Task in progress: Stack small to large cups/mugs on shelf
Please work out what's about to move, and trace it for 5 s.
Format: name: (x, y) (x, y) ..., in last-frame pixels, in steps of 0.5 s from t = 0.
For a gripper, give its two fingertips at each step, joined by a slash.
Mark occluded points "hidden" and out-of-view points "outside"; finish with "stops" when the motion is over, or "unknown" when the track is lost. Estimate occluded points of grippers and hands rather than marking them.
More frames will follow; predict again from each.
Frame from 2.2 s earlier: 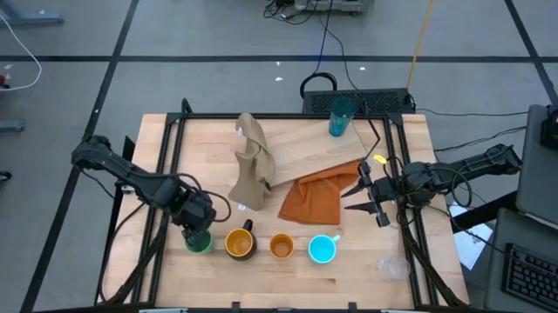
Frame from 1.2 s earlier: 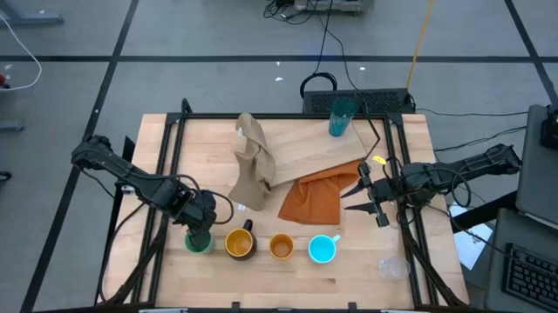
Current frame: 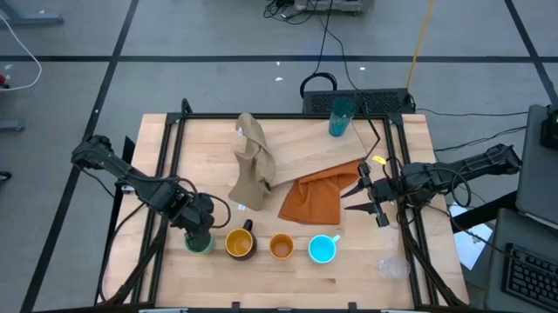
green plastic cup: (200, 241) (200, 241) (201, 241) (201, 241) (200, 241) (197, 242) (193, 241) (197, 226) (220, 207) (238, 195) (257, 192)
robot's left gripper: (195, 222)/(201, 233) (195, 224)/(200, 235) (194, 226)/(199, 237) (194, 225)/(199, 236) (196, 224)/(200, 235) (196, 232)/(196, 233) (190, 233)/(190, 233) (200, 210)/(200, 210) (217, 194)/(217, 194) (242, 181)/(242, 181) (256, 174)/(256, 174)
robot's right gripper: (345, 207)/(342, 198) (345, 207)/(342, 198) (345, 207)/(342, 198) (345, 207)/(342, 198) (345, 207)/(342, 198) (345, 207)/(342, 198) (345, 207)/(342, 198) (337, 197)/(335, 183) (312, 188)/(314, 162) (309, 194)/(308, 168) (295, 196)/(295, 170)

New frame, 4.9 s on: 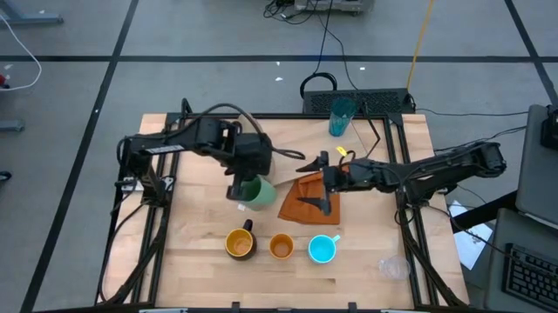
robot's left gripper: (257, 175)/(257, 175) (257, 174)/(257, 174) (257, 178)/(257, 178) (257, 176)/(257, 176) (257, 177)/(257, 177) (257, 176)/(257, 176) (257, 176)/(257, 176) (257, 174)/(257, 175) (257, 170)/(256, 174) (257, 167)/(255, 178) (256, 153)/(255, 170)
robot's right gripper: (296, 196)/(296, 170) (287, 207)/(282, 180) (274, 206)/(269, 180) (266, 206)/(261, 181) (259, 211)/(252, 186) (258, 210)/(252, 186) (258, 207)/(252, 188) (257, 206)/(252, 186) (256, 205)/(252, 185) (256, 206)/(251, 186) (257, 201)/(252, 181)

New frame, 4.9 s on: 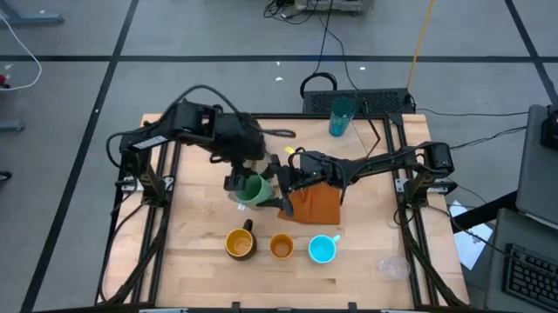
green plastic cup: (255, 190) (262, 171) (289, 145) (310, 144) (331, 143) (341, 144) (344, 142) (345, 139) (343, 137) (331, 138) (320, 136)
robot's left gripper: (260, 155)/(258, 172) (226, 132)/(227, 151) (189, 142)/(187, 162) (186, 163)/(185, 185) (178, 157)/(178, 177) (180, 162)/(180, 181) (180, 161)/(180, 179) (180, 160)/(181, 179) (182, 163)/(183, 182) stops
robot's right gripper: (257, 202)/(252, 182) (259, 188)/(256, 166) (289, 158)/(291, 134) (322, 152)/(327, 131) (323, 155)/(330, 136) (331, 152)/(340, 135) (352, 157)/(358, 140) (342, 149)/(351, 134) (331, 147)/(340, 132) (320, 147)/(330, 132) (311, 144)/(321, 131)

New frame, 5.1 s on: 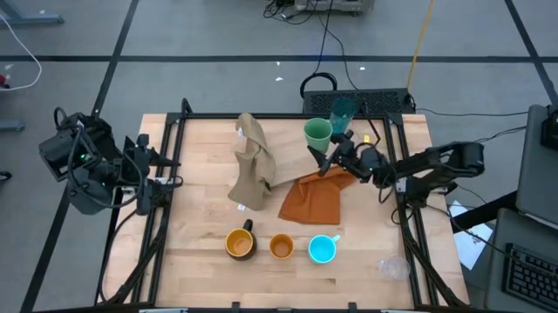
green plastic cup: (318, 136) (312, 132) (311, 131) stops
robot's right gripper: (308, 144)/(318, 131) (302, 139)/(314, 127) (303, 137)/(314, 126) stops

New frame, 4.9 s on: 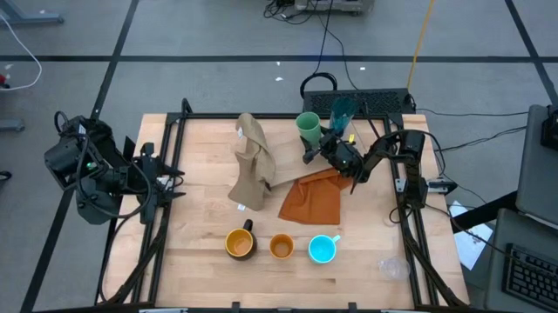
robot's right gripper: (301, 134)/(314, 124) (300, 134)/(314, 124) (299, 135)/(314, 124) (298, 136)/(313, 125) (301, 137)/(317, 125) (302, 138)/(318, 125) (302, 140)/(317, 127) (303, 141)/(319, 128) (305, 146)/(321, 132) (307, 146)/(322, 132) (316, 148)/(332, 134)

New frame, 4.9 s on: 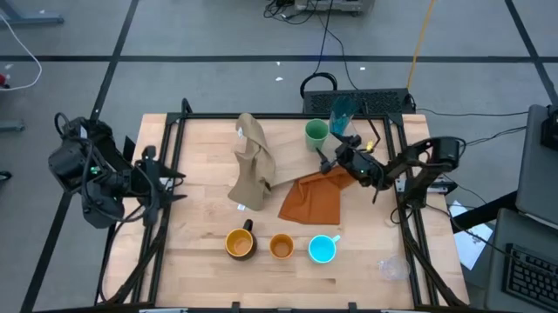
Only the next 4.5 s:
robot's right gripper: (316, 147)/(332, 133) (313, 156)/(328, 141) (317, 159)/(323, 152) (322, 151)/(322, 151) (322, 146)/(322, 146) (321, 142)/(321, 142) stops

